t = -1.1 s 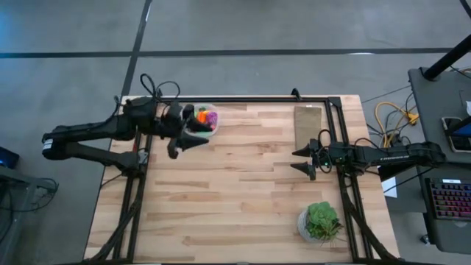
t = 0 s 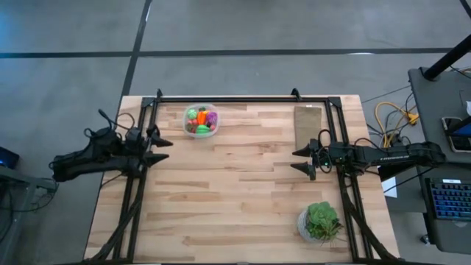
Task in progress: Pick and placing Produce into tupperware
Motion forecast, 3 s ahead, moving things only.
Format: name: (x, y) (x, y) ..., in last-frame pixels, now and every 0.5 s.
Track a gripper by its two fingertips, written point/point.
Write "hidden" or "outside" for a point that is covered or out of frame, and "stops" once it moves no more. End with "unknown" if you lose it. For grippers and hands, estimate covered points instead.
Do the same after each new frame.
robot's left gripper: (177, 145)/(174, 155) (182, 151)/(179, 160) (188, 158)/(186, 166) stops

